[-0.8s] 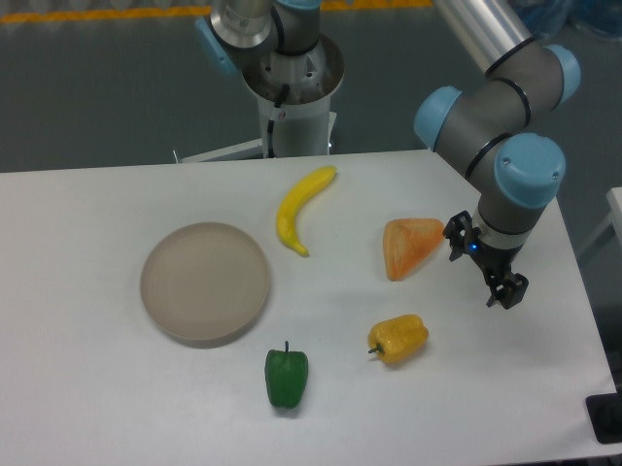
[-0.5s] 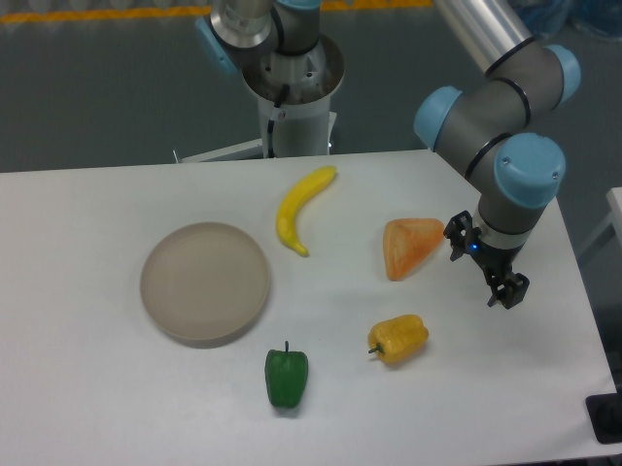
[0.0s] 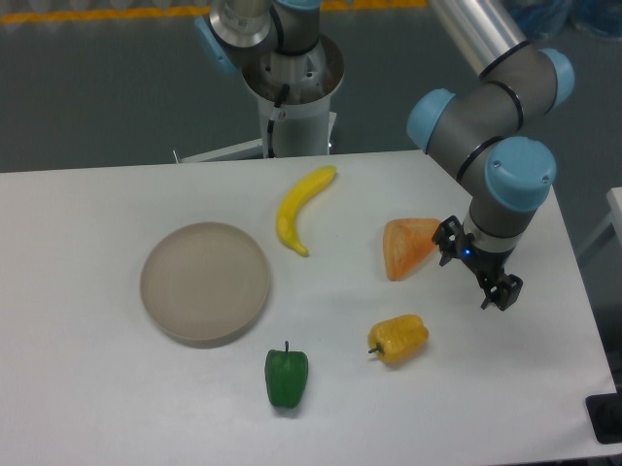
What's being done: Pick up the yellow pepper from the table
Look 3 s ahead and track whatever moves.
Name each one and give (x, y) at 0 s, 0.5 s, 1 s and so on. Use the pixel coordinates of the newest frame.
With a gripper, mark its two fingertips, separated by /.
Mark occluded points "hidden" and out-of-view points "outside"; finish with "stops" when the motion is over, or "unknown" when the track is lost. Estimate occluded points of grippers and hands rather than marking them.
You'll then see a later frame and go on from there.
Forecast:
yellow bell pepper: (398, 339) (398, 339) (398, 339) (396, 339) (401, 332) (423, 315) (450, 295)
gripper: (486, 301)/(448, 262) (458, 346)/(416, 308) (427, 349)/(390, 310) (415, 350)/(381, 311) (408, 343)/(392, 325) (448, 313)/(430, 296) (467, 298)/(451, 281)

